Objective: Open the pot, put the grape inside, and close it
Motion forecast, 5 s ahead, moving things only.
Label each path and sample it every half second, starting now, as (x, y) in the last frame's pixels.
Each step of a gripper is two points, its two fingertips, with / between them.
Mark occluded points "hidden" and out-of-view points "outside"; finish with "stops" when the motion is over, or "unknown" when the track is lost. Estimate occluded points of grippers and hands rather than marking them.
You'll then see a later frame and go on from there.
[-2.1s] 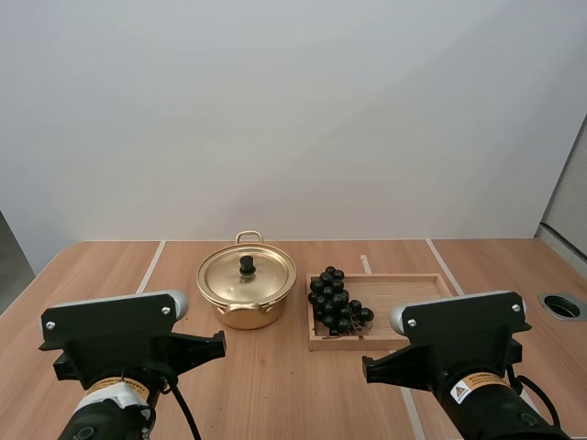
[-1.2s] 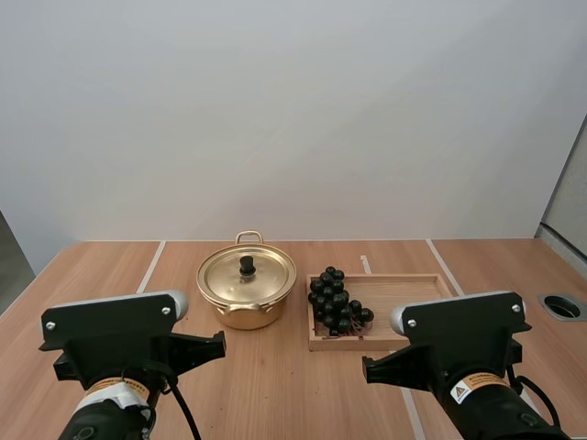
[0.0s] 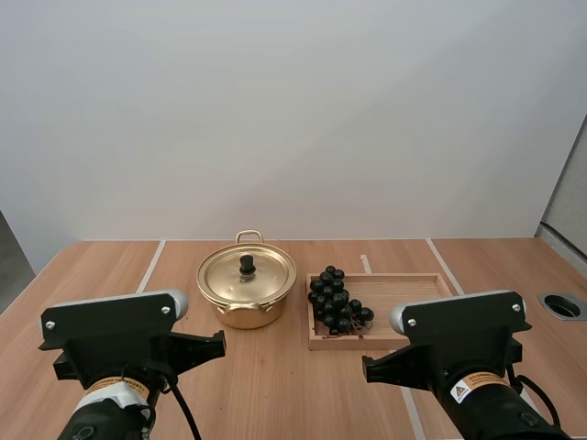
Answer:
robot's left gripper: (165, 313)/(165, 313) (165, 313)/(165, 313) (165, 313)/(165, 313) (141, 235)/(141, 235) (121, 156)/(121, 156) (159, 155)/(159, 155) (170, 172)/(170, 172) (149, 160)/(197, 184) (187, 191)/(228, 212) (234, 201)/(269, 219) (237, 239)/(270, 254)
robot's right gripper: (413, 323)/(413, 323) (413, 323)/(413, 323) (413, 322)/(413, 322) (428, 252)/(428, 252) (426, 174)/(426, 174) (402, 146)/(402, 146) (393, 160)/(393, 160) (371, 171)/(413, 162) (368, 180)/(416, 169) stops

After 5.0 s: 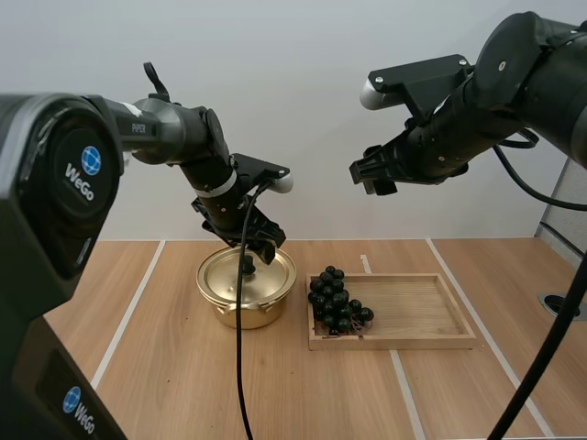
gold pot lid with black knob: (247, 273) (247, 273) (248, 274) (249, 271) (242, 186) (210, 69) (199, 9) (202, 0) stops
robot's left gripper: (237, 240)/(270, 255) (236, 255)/(269, 269) (238, 261)/(259, 269) (242, 260)/(254, 265) (236, 176)/(250, 182) (197, 52)/(215, 63) outside outside stops
robot's right gripper: (368, 182)/(416, 170) (367, 186)/(415, 174) (367, 187)/(415, 175) (367, 191)/(415, 180) (361, 222)/(404, 212) (337, 249)/(377, 242) (316, 281)/(351, 269) (324, 306)/(357, 293) (327, 324)/(357, 312) (326, 321)/(352, 312) (332, 298)/(349, 292)

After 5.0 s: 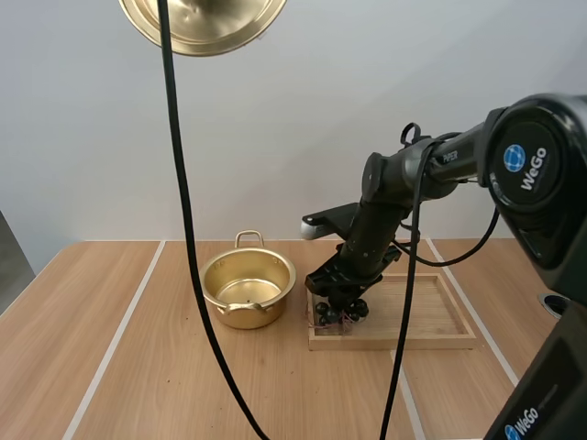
gold pot lid with black knob: (202, 0) (205, 0) (214, 0) (211, 0) hidden hidden hidden hidden hidden hidden hidden
bunch of dark grapes: (338, 293) (341, 280) (340, 257) (313, 230) (270, 255) (253, 268) (249, 268) (249, 277) (248, 284) (243, 288) (240, 288)
robot's right gripper: (332, 300)/(349, 293) (335, 283)/(351, 276) (339, 260)/(355, 252) (306, 220)/(322, 213) (260, 257)/(275, 250) (244, 260)/(257, 253) (242, 267)/(255, 260) (243, 274)/(255, 268) (245, 289)/(257, 283) (246, 295)/(258, 289) (236, 299)/(266, 283)

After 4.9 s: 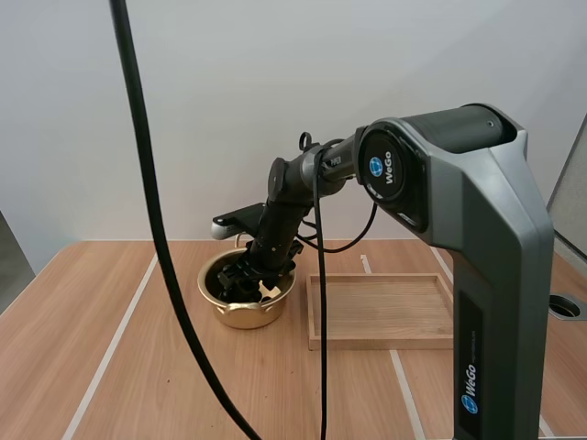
gold pot lid with black knob: hidden hidden hidden hidden hidden (245, 46) (243, 108) (245, 186) (244, 227) (245, 257) (244, 270)
robot's left gripper: outside outside outside outside outside outside (225, 95)/(244, 102) (234, 175)/(250, 180) (233, 222)/(248, 227) (236, 246)/(250, 251) (238, 260)/(251, 265)
robot's right gripper: (237, 299)/(266, 284) (233, 277)/(264, 261) (235, 223)/(269, 204) (315, 158)/(354, 140) (394, 104)/(443, 89) (404, 73)/(459, 58) (417, 65)/(442, 59) (423, 69)/(423, 69) (422, 73)/(422, 73) (420, 75)/(420, 75) (420, 78)/(420, 78)

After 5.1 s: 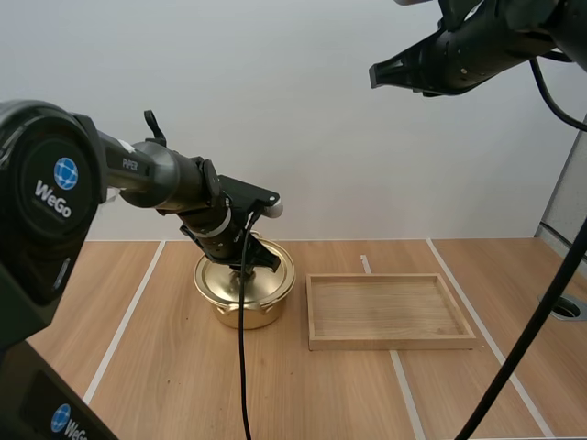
robot's left gripper: (238, 260)/(251, 265) (238, 263)/(251, 268) (238, 263)/(252, 268) (226, 238)/(261, 254) (215, 131)/(258, 149) (206, 48)/(223, 54) (192, 6)/(192, 6) outside (124, 113)/(125, 113) (151, 229)/(151, 229) (169, 282)/(169, 282)
robot's right gripper: (420, 78)/(420, 78) (419, 82)/(419, 82) (419, 82)/(419, 82) (419, 82)/(419, 82) (419, 82)/(419, 82) (414, 82)/(415, 82) (392, 84)/(393, 84) (403, 68)/(404, 68) (410, 152)/(411, 152) (404, 239)/(404, 239) (401, 303)/(402, 303)

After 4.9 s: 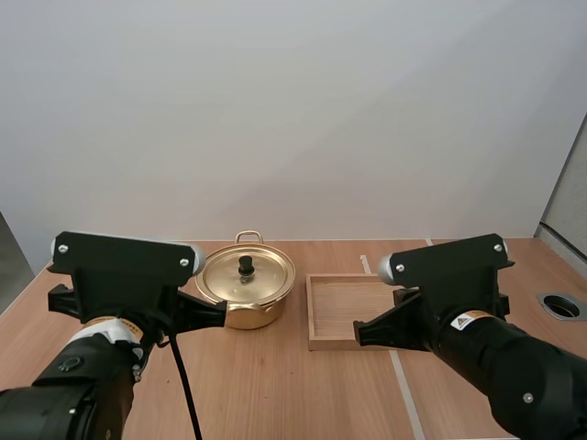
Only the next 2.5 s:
robot's left gripper: (165, 268)/(165, 268) (175, 314)/(175, 314) (174, 311)/(174, 311) (171, 311)/(171, 311) (166, 313)/(166, 313) (166, 313)/(166, 313)
robot's right gripper: (401, 293)/(401, 293) (406, 319)/(406, 319) (407, 321)/(407, 321) (409, 322)/(409, 322) (416, 308)/(416, 308) (418, 307)/(418, 307)

